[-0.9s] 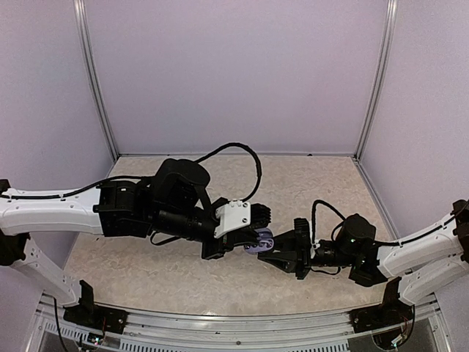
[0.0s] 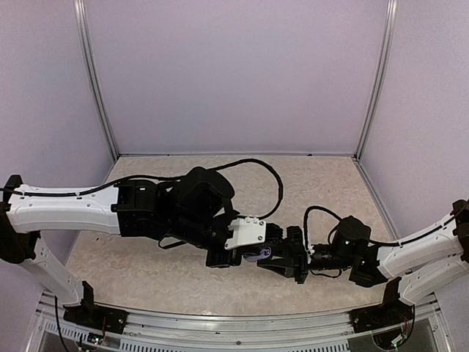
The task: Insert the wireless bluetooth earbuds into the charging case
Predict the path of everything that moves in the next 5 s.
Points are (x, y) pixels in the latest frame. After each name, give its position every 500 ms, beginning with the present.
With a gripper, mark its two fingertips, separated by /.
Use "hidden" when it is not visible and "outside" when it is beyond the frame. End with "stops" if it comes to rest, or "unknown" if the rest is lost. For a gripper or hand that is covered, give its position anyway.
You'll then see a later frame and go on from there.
purple earbud charging case: (256, 249) (257, 250) (258, 245) (258, 245) (257, 247) (260, 241) (259, 243) (260, 245) (258, 226) (242, 200) (227, 202)
robot's left gripper: (258, 254)/(258, 254) (257, 251)/(257, 254) (256, 232)/(256, 240) (261, 244)/(261, 248) (261, 248)/(261, 248) (254, 233)/(253, 261) (246, 208)/(250, 251) (259, 235)/(256, 277) (242, 219)/(247, 262) (184, 160)/(216, 178) (155, 161)/(186, 163)
robot's right gripper: (258, 263)/(258, 253) (259, 264)/(260, 254) (259, 259)/(259, 248) (258, 259)/(259, 248) (258, 261)/(259, 250) (260, 257)/(261, 246) (260, 259)/(260, 248) (259, 258)/(259, 247) (262, 237)/(263, 228) (240, 206)/(243, 204) (223, 206)/(227, 205)

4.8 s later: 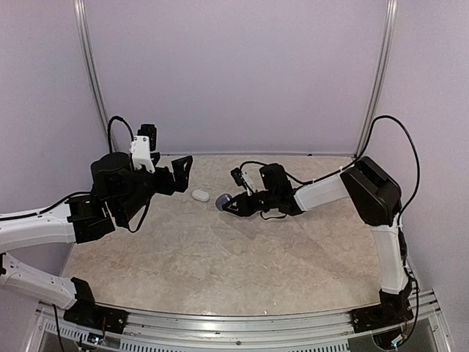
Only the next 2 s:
purple earbud charging case: (225, 202) (230, 202) (234, 202) stops
robot's left gripper: (158, 155)/(190, 158) (147, 162)/(177, 162) (153, 157)/(181, 155) (159, 161)/(185, 156) (153, 204)/(178, 197)
robot's right gripper: (226, 207)/(229, 206) (227, 203)/(233, 202) (245, 195)/(258, 192) (282, 174)/(301, 168) (304, 207)/(322, 199)

